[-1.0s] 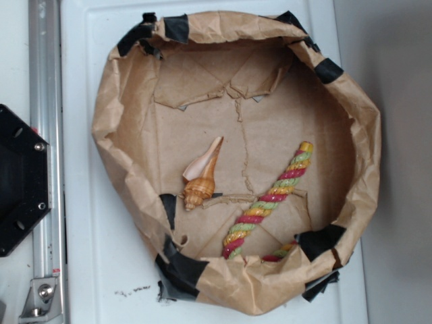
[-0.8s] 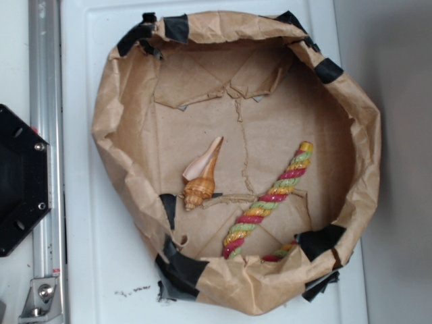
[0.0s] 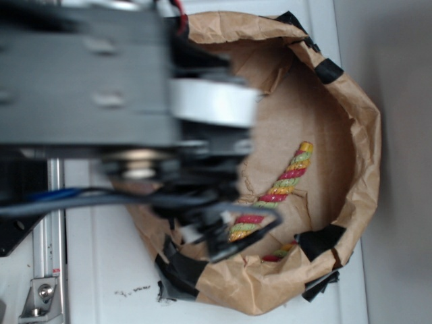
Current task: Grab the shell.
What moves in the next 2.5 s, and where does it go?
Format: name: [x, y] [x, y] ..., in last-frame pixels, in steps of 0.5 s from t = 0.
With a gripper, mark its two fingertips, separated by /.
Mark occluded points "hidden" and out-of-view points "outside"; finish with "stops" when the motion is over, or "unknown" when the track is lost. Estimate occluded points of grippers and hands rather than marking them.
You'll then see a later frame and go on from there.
orange spiral seashell: hidden hidden [205, 172] [209, 173] hidden [275, 109]
black robot gripper: [165, 165]/[223, 148] [171, 168]/[223, 154] [188, 174]/[217, 181] [193, 174]/[221, 180] [206, 165]/[230, 180] [245, 113]/[260, 140]

